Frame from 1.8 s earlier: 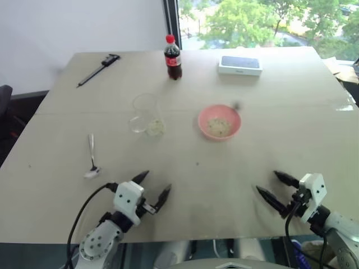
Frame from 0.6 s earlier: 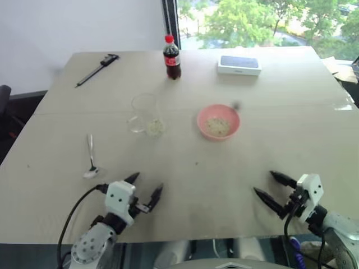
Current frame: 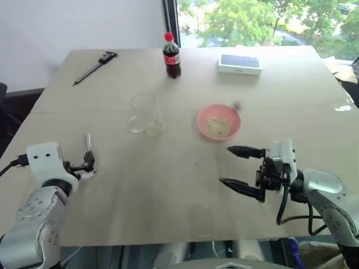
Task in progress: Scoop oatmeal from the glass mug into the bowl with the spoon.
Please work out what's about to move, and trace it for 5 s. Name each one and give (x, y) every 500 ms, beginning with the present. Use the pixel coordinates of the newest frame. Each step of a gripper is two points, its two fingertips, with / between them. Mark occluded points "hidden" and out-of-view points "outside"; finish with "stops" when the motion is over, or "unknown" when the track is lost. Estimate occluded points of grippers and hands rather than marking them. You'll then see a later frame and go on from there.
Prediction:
metal spoon: (92, 159) (92, 159) (91, 159) (88, 158) (118, 148) (167, 137) (185, 143) (185, 143) (190, 134) (196, 125) (198, 122)
clear glass mug: (146, 115) (146, 115) (146, 115) (145, 115) (144, 115) (144, 115) (139, 117) (139, 117) (137, 117) (136, 117) (134, 117)
left gripper: (56, 151)/(90, 151) (63, 163)/(95, 163) (76, 161)/(96, 159) (84, 161)/(93, 160) (117, 150)/(121, 150) (164, 136)/(167, 138) (182, 144)/(185, 146) (181, 143)/(184, 146) (145, 139)/(155, 142) (109, 135)/(125, 139) (106, 123)/(122, 127)
right gripper: (219, 179)/(227, 148) (217, 177)/(225, 146) (216, 173)/(225, 143) (217, 172)/(225, 141) (209, 159)/(218, 132) (192, 139)/(204, 119) (173, 124)/(188, 117) (187, 120)/(190, 119) (196, 112)/(199, 110) (206, 103)/(208, 102) (209, 101)/(211, 99)

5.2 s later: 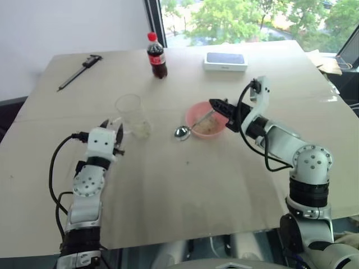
metal spoon: (198, 122) (197, 123) (192, 112) (183, 101) (181, 114) (186, 109) (192, 102) (197, 96) (201, 94) stops
clear glass mug: (134, 118) (139, 125) (154, 120) (173, 114) (177, 114) stops
left gripper: (108, 119)/(122, 123) (117, 112)/(121, 113) (134, 105)/(138, 107) (154, 98)/(157, 100) (160, 96)/(164, 98) (162, 97)/(165, 99) (163, 98)/(166, 100) (164, 98)/(167, 100) (163, 99)/(167, 101) stops
right gripper: (209, 100)/(211, 99) (208, 101)/(210, 100) (195, 93)/(197, 90) (178, 85)/(181, 81) (175, 101)/(178, 98) (189, 89)/(191, 87) (201, 77)/(204, 76) (207, 71)/(209, 69) (214, 72)/(217, 70) (218, 75)/(221, 73) (222, 75)/(224, 72)

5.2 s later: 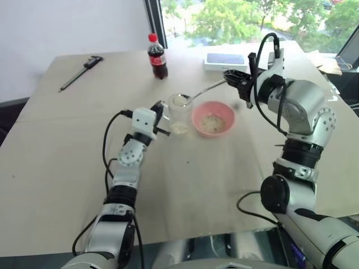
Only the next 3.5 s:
metal spoon: (201, 92) (220, 89) (221, 92) (211, 97) (194, 101) (176, 105) (173, 111) (171, 113)
clear glass mug: (179, 114) (172, 115) (166, 115) stops
left gripper: (160, 101)/(164, 103) (152, 103)/(156, 104) (147, 103)/(150, 105) (145, 104)/(149, 106) (146, 105)/(150, 107) (147, 106)/(151, 108) (146, 110)/(155, 113) (144, 117)/(157, 120)
right gripper: (223, 75)/(225, 72) (243, 72)/(245, 69) (233, 75)/(235, 72) (211, 79)/(214, 75) (196, 79)/(198, 76) (181, 79)/(183, 77) (177, 70)/(181, 69) (182, 60)/(189, 59)

